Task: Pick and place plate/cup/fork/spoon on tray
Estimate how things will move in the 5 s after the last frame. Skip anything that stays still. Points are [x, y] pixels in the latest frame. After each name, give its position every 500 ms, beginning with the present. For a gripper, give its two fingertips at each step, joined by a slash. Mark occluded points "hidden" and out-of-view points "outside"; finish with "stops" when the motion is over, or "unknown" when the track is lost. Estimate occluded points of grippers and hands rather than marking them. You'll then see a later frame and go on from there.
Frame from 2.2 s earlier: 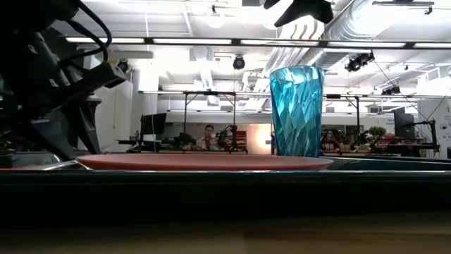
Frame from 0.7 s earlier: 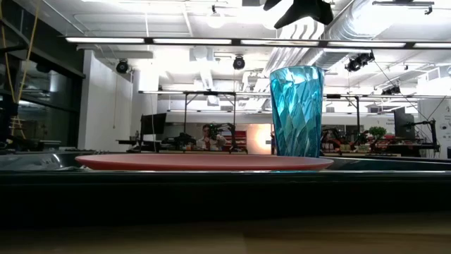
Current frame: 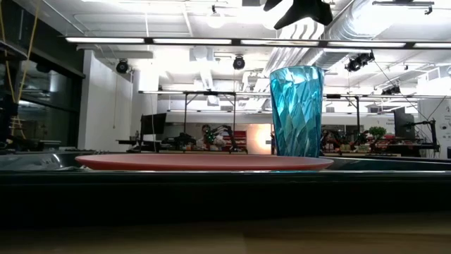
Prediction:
robot's left gripper: outside outside outside outside outside outside outside outside [236, 18]/outside [239, 4]/[239, 4] [223, 19]/[223, 19]
robot's right gripper: [265, 11]/[275, 27] outside/[266, 13] outside outside outside outside outside outside outside outside outside

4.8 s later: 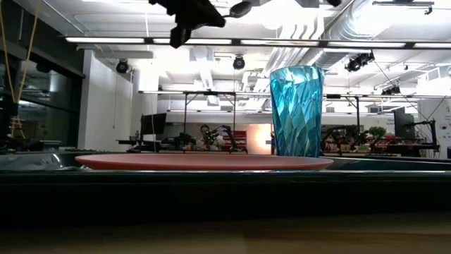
metal spoon: [227, 15] [228, 4] hidden hidden hidden [245, 3] [217, 10] [208, 16] [206, 13] [195, 11] [101, 20]
robot's left gripper: [225, 24]/[225, 24] [231, 12]/[231, 12] outside outside outside outside outside [204, 11]/outside outside [199, 3]/[199, 3] [137, 31]/[137, 31]
robot's right gripper: outside outside outside outside outside outside outside [208, 3]/[208, 3] outside [212, 0]/[213, 6] [245, 16]/[250, 31]

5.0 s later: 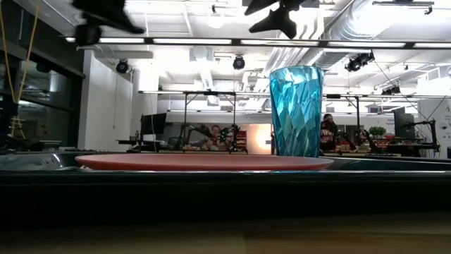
metal spoon: [101, 20] [46, 95] [46, 124] [47, 139] [52, 135] [57, 135] [59, 128] [54, 115] [41, 132] [37, 161] [45, 168]
robot's left gripper: [137, 31]/[137, 31] [70, 93]/[70, 93] [61, 131]/[61, 131] [73, 130]/[73, 130] [80, 115]/[80, 115] [87, 120]/[87, 120] [87, 120]/[87, 120] [84, 98]/[84, 98] [68, 133]/[68, 133] [59, 154]/[59, 154] [60, 163]/[62, 162]
robot's right gripper: [245, 16]/[250, 31] [251, 23]/[256, 36] stops

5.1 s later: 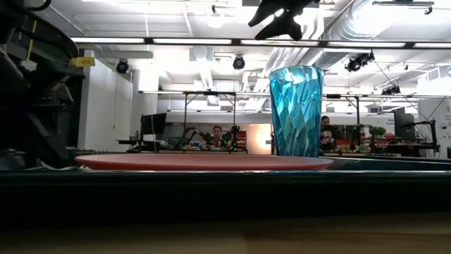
pink plate: [204, 163] [173, 162] stops
blue faceted cup: [297, 116] [281, 116] stops
robot's left gripper: [59, 164]/[62, 162] [48, 163]/[62, 151] [51, 147]/[63, 133] [80, 107]/[87, 91] outside outside [136, 12]/[136, 12] [125, 45]/[125, 45] [124, 62]/[124, 62] stops
robot's right gripper: [250, 26]/[256, 38] [250, 26]/[256, 38] [250, 26]/[256, 38] [249, 23]/[255, 36] outside/[280, 12] outside outside [303, 4]/[303, 4] [327, 20]/[327, 20] [336, 31]/[336, 31] [346, 50]/[346, 50]

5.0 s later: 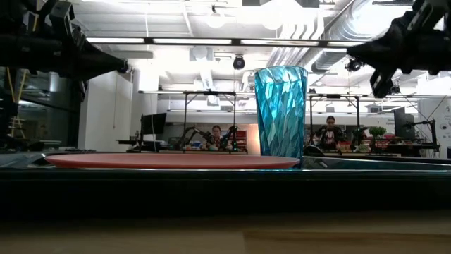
robot's right gripper: [346, 50]/[346, 50] [343, 76]/[343, 76] stops

